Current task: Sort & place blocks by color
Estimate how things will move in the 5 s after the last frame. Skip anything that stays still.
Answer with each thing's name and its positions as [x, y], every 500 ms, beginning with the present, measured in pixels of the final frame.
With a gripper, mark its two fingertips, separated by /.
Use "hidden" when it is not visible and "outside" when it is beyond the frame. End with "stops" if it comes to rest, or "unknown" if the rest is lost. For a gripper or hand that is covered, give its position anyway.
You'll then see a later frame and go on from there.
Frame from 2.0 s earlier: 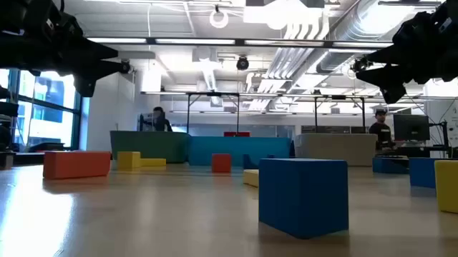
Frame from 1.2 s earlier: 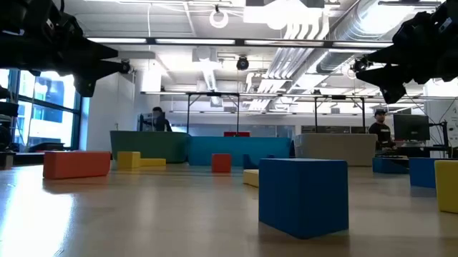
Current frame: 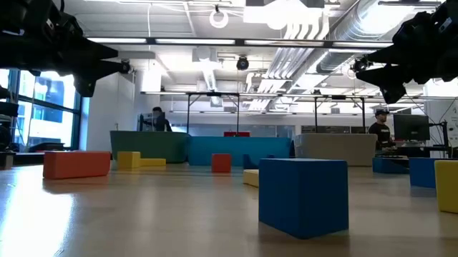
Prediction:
robot's left gripper: [124, 66]/[119, 55] [124, 66]/[119, 55] [124, 66]/[119, 55] [124, 66]/[119, 55] [125, 53]/[121, 42] [122, 24]/[117, 11] [129, 47]/[131, 40] [120, 74]/[123, 70] [102, 107]/[104, 105] [96, 129]/[98, 130] [96, 145]/[96, 147]

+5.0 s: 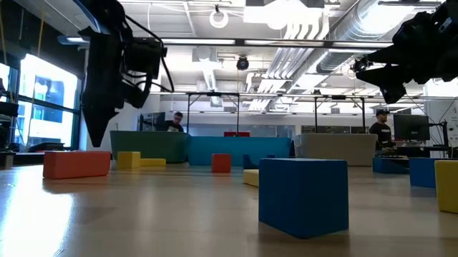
small red block: [95, 161] [95, 161] [95, 161] [108, 143] [129, 118] [172, 77] [166, 92] [160, 124] hidden hidden hidden
robot's left gripper: [96, 145]/[96, 147] [93, 156]/[92, 160] [93, 158]/[92, 160] [100, 152]/[98, 153] [132, 116]/[132, 115] [179, 71]/[181, 69] [162, 94]/[166, 94] [157, 131]/[162, 131] [156, 139]/[162, 140] [154, 130]/[162, 131] [157, 106]/[165, 105]
robot's right gripper: [367, 61]/[357, 76] [367, 61]/[357, 76] [367, 61]/[357, 76] [367, 61]/[357, 76] [367, 61]/[357, 76] [367, 61]/[357, 76] [367, 61]/[357, 76] [367, 63]/[356, 75] [366, 62]/[356, 76] [362, 59]/[355, 76] [356, 24]/[352, 42]

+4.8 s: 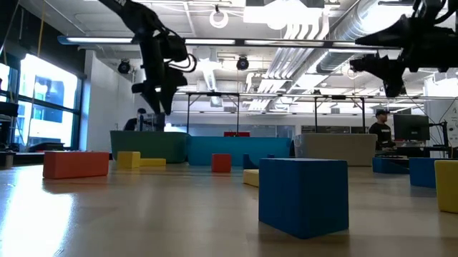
robot's left gripper: [159, 114]/[168, 114] [153, 94]/[161, 92] [156, 79]/[163, 76] stops
robot's right gripper: [353, 43]/[349, 61] [358, 3]/[354, 21] [321, 10]/[323, 24] [286, 32]/[292, 42] [266, 58]/[271, 64] [270, 115]/[269, 116] [263, 139]/[261, 138] [264, 150]/[263, 149] [267, 161]/[266, 159] [269, 166]/[267, 165] [269, 170]/[269, 169]

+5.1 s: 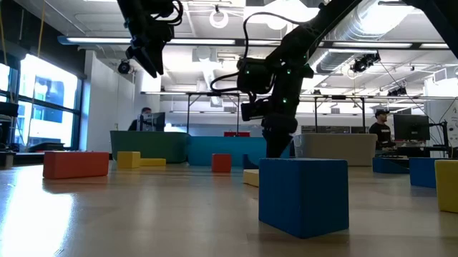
blue arch block: [258, 163] [249, 148] [227, 111] [235, 121] hidden hidden hidden hidden hidden hidden hidden
robot's left gripper: [156, 77]/[161, 75] [156, 77]/[161, 75] [156, 77]/[161, 75] [156, 77]/[161, 75] [155, 78]/[161, 75] [148, 79]/[159, 76] [131, 95]/[143, 91] [117, 108]/[135, 106] [118, 123]/[140, 121] [123, 137]/[146, 135] [120, 155]/[143, 156]
robot's right gripper: [269, 169]/[269, 169] [259, 153]/[259, 153] [233, 115]/[234, 115] [240, 133]/[243, 133] [244, 141]/[248, 140] [246, 131]/[250, 131] [237, 111]/[244, 112] [241, 112]/[247, 113] stops

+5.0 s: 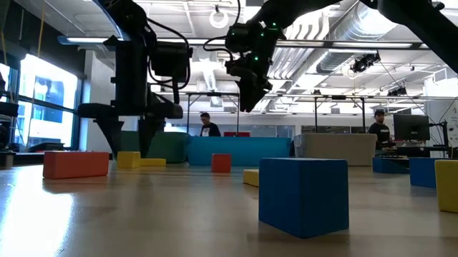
yellow cube: [129, 160] [128, 160] [127, 160] [126, 159] [160, 120] [177, 79] [186, 43] [191, 19] [194, 15] [197, 16] [200, 16]
robot's left gripper: [120, 156]/[143, 157] [122, 156]/[139, 157] [117, 166]/[130, 168] [120, 166]/[128, 167] [158, 126]/[164, 121] [183, 83]/[186, 73] [190, 49]/[190, 37] [197, 23]/[195, 11] [197, 20]/[195, 8] [199, 22]/[198, 11] [205, 22]/[204, 11]
robot's right gripper: [242, 112]/[247, 113] [242, 112]/[247, 113] [242, 112]/[247, 113] [242, 112]/[247, 113] [230, 96]/[234, 105] [218, 77]/[222, 90] [211, 41]/[216, 51] [207, 36]/[212, 45] [199, 30]/[206, 38] [199, 12]/[205, 21] [196, 9]/[203, 17]

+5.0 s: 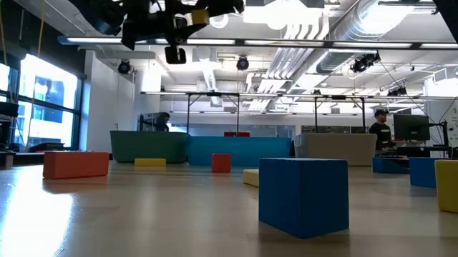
yellow cube: [200, 16] [201, 11] [202, 10] [208, 10] [225, 11] [242, 11] [281, 38] [303, 73] hidden hidden hidden
robot's left gripper: [205, 22]/[204, 11] [207, 15]/[205, 4] [207, 14]/[205, 3] [208, 16]/outside [208, 24]/[205, 4] [209, 24]/[205, 6] [209, 24]/[205, 6] [210, 27]/[206, 8] stops
robot's right gripper: [196, 9]/[203, 17] [196, 9]/[203, 16] [198, 11]/[202, 14] [200, 14]/[203, 17] [206, 14]/[210, 17] [239, 15]/[244, 15] [278, 43]/[282, 41] [301, 78]/[305, 76] [309, 110]/[314, 109] [320, 136]/[326, 136] [320, 143]/[328, 143]

